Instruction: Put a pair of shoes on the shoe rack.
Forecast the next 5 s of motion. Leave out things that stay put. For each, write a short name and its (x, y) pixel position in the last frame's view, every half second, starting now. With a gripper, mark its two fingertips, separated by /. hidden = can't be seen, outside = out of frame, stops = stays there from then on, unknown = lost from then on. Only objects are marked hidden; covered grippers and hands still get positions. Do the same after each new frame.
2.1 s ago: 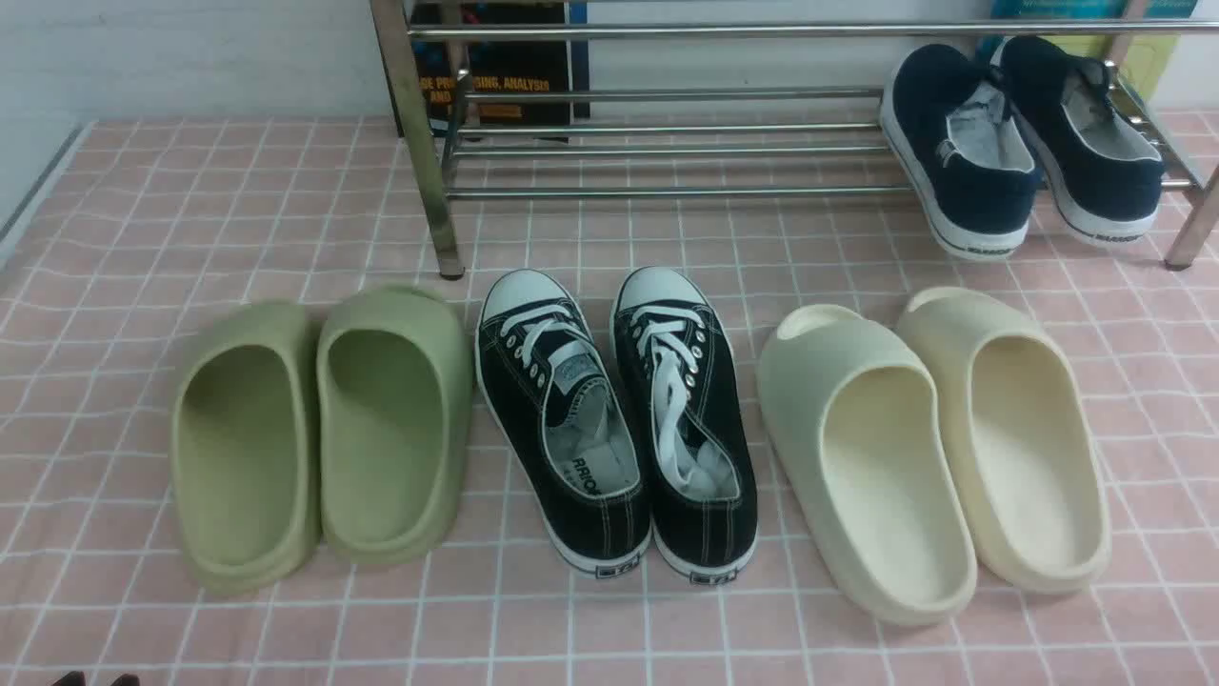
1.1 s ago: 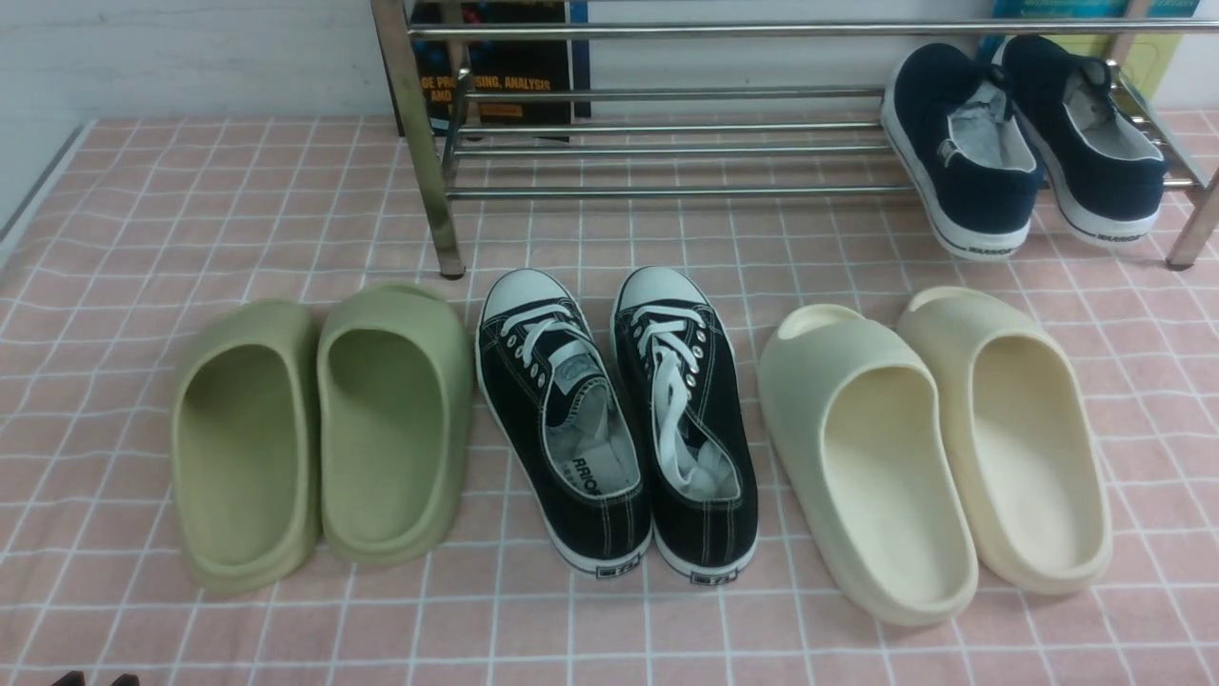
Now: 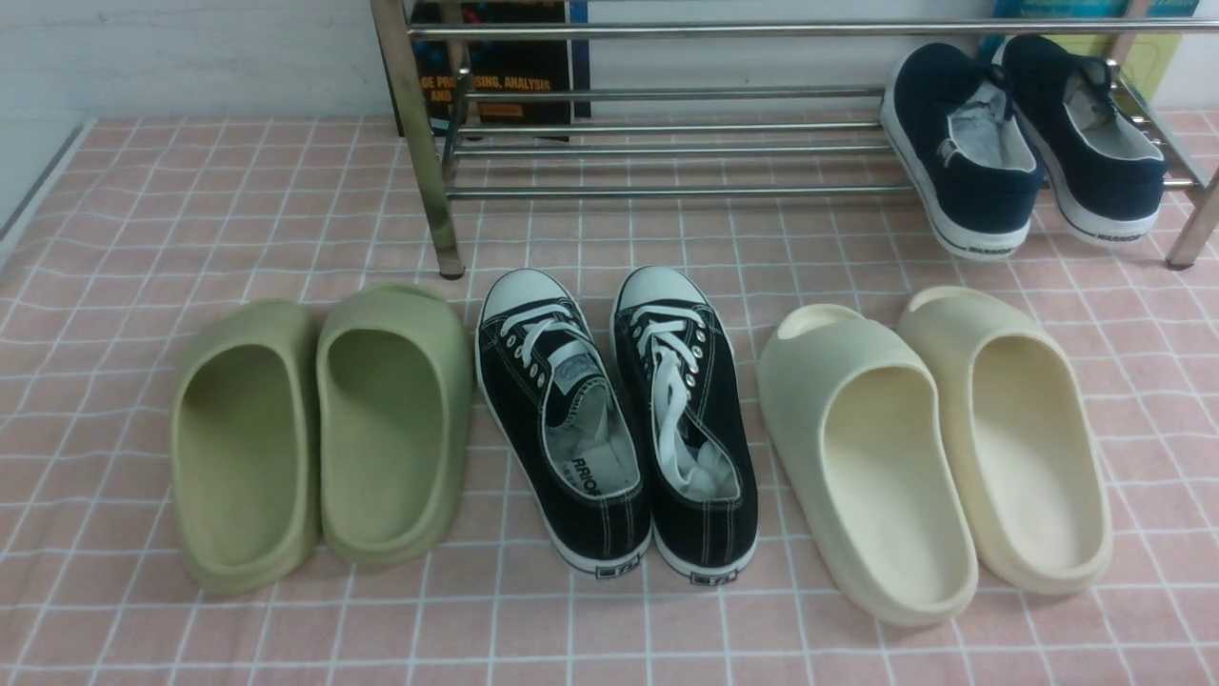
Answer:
black canvas sneaker: (566, 421) (566, 421) (568, 421) (571, 421) (551, 402) (532, 314) (568, 164) (573, 147) stops
black robot gripper: outside outside outside (529, 442)/(577, 431) (518, 416)/(545, 413) (499, 308)/(523, 312) (537, 158)/(560, 162) (539, 149)/(562, 152) (514, 130)/(577, 137) (522, 187)/(598, 187) (544, 251)/(606, 244)

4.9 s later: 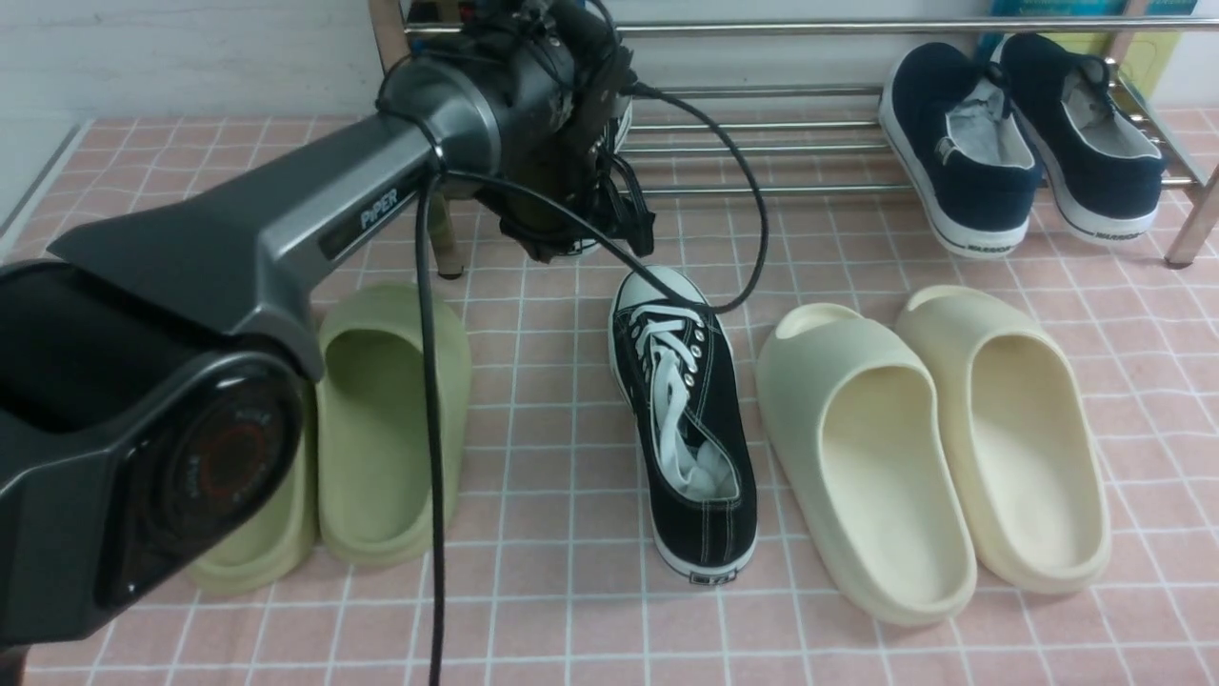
black canvas sneaker: (686, 423) (686, 423) (686, 423) (689, 423) (720, 316) (697, 175) (705, 136) (707, 155) stops
black robot gripper: (539, 255)/(602, 248) (566, 232)/(623, 227) (615, 412)/(691, 417) (644, 440)/(672, 440) (667, 318)/(691, 326) (657, 183)/(682, 189) (663, 153)/(687, 158) (643, 147)/(704, 157) (635, 110)/(715, 122) (686, 265)/(725, 265) (713, 287)/(732, 284)

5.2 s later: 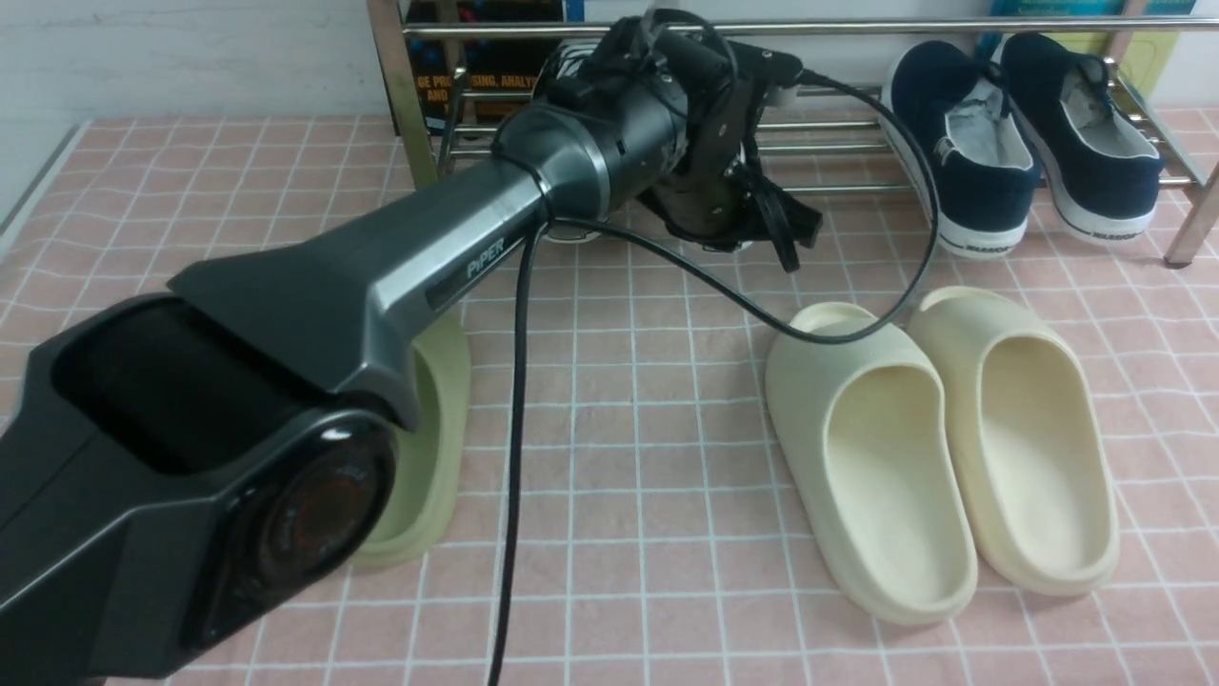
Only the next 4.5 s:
black robot gripper: (714, 248)/(733, 246) outside outside outside (12, 492)/(35, 495) (26, 531)/(52, 533) (27, 586)/(54, 587) (63, 672)/(88, 670) (81, 673)/(104, 671) (84, 673)/(107, 671)

